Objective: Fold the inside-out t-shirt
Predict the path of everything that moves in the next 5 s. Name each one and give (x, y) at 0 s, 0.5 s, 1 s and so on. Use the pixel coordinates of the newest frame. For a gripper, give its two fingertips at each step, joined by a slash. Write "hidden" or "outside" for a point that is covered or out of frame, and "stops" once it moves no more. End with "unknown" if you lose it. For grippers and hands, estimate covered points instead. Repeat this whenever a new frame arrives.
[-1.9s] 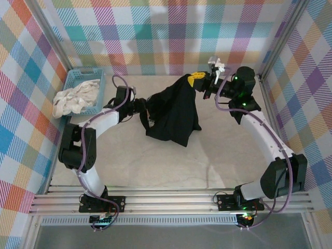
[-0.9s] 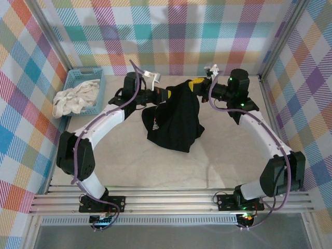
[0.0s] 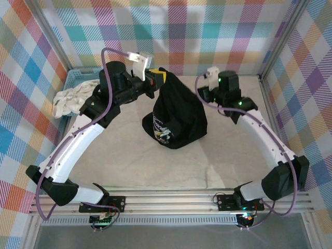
black t-shirt with floral print: (176, 113) (169, 115) (169, 114) (168, 114) (168, 113) (172, 123) (177, 132) (177, 136) (176, 133) (175, 132) (173, 132)
robot's left gripper: (164, 73)/(164, 73) (164, 75)/(164, 75) (163, 75)/(163, 75) (163, 76)/(163, 76) (142, 72)/(142, 72) (117, 85)/(118, 85) (121, 114)/(130, 112) (149, 125)/(161, 129) (160, 116)/(160, 116) (166, 102)/(166, 102) (164, 107)/(164, 107)
robot's right gripper: (200, 89)/(209, 85) (184, 130)/(195, 123) (179, 136)/(191, 128) (179, 141)/(188, 132) (196, 113)/(197, 113) (198, 97)/(199, 97) (185, 110)/(185, 110) (185, 111)/(185, 110) (187, 109)/(187, 109) (197, 99)/(205, 95) (170, 129)/(176, 124)

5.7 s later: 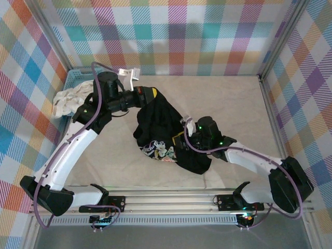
black t-shirt with floral print: (170, 133) (171, 134) (173, 135) (174, 137) (177, 141) (178, 140) (178, 138) (177, 136) (176, 137) stops
robot's left gripper: (155, 91)/(155, 91) (156, 91)/(156, 91) (145, 86)/(145, 86) (139, 102)/(150, 102) (155, 115)/(164, 116) (167, 119)/(173, 119) (167, 107)/(167, 107) (163, 102)/(163, 102) (164, 105)/(164, 105) (164, 106)/(164, 106) (149, 117)/(157, 116)
robot's right gripper: (173, 139)/(176, 137) (165, 125)/(171, 118) (166, 121)/(166, 121) (171, 121)/(171, 121) (175, 122)/(175, 122) (177, 123)/(177, 123) (187, 116)/(187, 116) (187, 114)/(191, 110) (177, 120)/(185, 106) (169, 117)/(170, 116) (168, 115)/(168, 115)

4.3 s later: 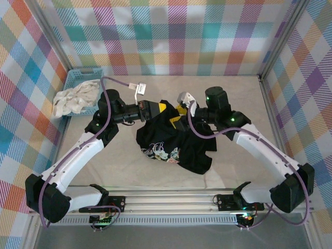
robot's left gripper: (165, 106)/(165, 106) (148, 107)/(155, 107) (159, 123)/(165, 121) (167, 124)/(168, 124) (156, 119)/(163, 122) (165, 113)/(169, 116) (169, 113)/(173, 116) (171, 114)/(171, 114) (167, 110)/(167, 110) stops
robot's right gripper: (171, 120)/(175, 111) (168, 117)/(168, 117) (168, 112)/(169, 112) (176, 101)/(177, 101) (177, 102)/(177, 102) (176, 103)/(176, 103) (176, 103)/(176, 103) (176, 106)/(177, 106) (182, 122)/(187, 116) (186, 112)/(195, 107) (170, 127)/(173, 122)

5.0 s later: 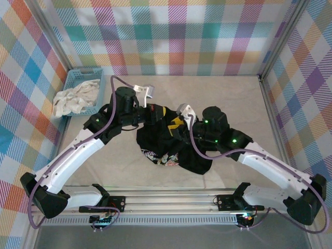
robot's left gripper: (165, 110)/(165, 110) (165, 109)/(165, 109) (164, 108)/(164, 108) (161, 105)/(161, 105) (163, 108)/(163, 108) (166, 109)/(166, 109) (158, 114)/(165, 117) (173, 119)/(175, 119) (168, 118)/(168, 118) (168, 120)/(168, 120) (155, 112)/(161, 113)
robot's right gripper: (169, 127)/(172, 122) (165, 120)/(167, 118) (167, 119)/(167, 118) (178, 106)/(178, 106) (173, 116)/(176, 112) (168, 118)/(170, 116) (178, 112)/(178, 111) (178, 112)/(178, 112) (185, 112)/(186, 111) (182, 112)/(183, 111) (177, 110)/(177, 110)

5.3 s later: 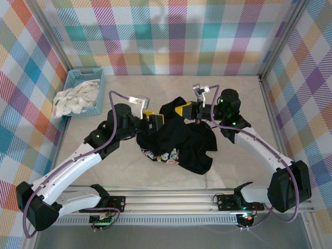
black t-shirt with floral print: (178, 137) (178, 137) (178, 137) (177, 138) (177, 139) (178, 139) (178, 140) (178, 140) (177, 142) (177, 144) (177, 145)
robot's left gripper: (154, 113)/(163, 117) (161, 110)/(170, 113) (164, 108)/(164, 108) (155, 109)/(155, 109) (145, 109)/(145, 109) (143, 120)/(150, 122) (157, 119)/(165, 120) (166, 115)/(167, 115) (153, 112)/(153, 112) (156, 116)/(156, 116) (157, 117)/(157, 117)
robot's right gripper: (176, 109)/(176, 109) (175, 110)/(175, 110) (182, 109)/(183, 109) (180, 114)/(180, 114) (174, 118)/(174, 118) (173, 116)/(173, 115) (176, 121)/(176, 121) (177, 122)/(178, 122) (179, 118)/(181, 115) (176, 131)/(180, 124) (163, 134)/(167, 125)

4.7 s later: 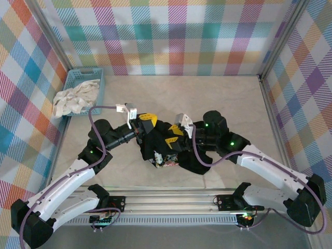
robot's left gripper: (156, 117)/(156, 117) (157, 117)/(157, 117) (149, 115)/(152, 117) (144, 123)/(153, 129) (158, 127)/(169, 131) (165, 126)/(175, 129) (167, 124)/(167, 124) (162, 132)/(162, 132) (161, 136)/(161, 136) (156, 133)/(156, 133) (132, 137)/(138, 137)
robot's right gripper: (166, 140)/(169, 131) (165, 129)/(166, 126) (164, 121)/(165, 121) (162, 117)/(162, 117) (163, 110)/(164, 110) (163, 108)/(164, 108) (168, 108)/(169, 107) (173, 114)/(179, 110) (169, 138)/(172, 132) (169, 130)/(169, 129) (161, 144)/(161, 144)

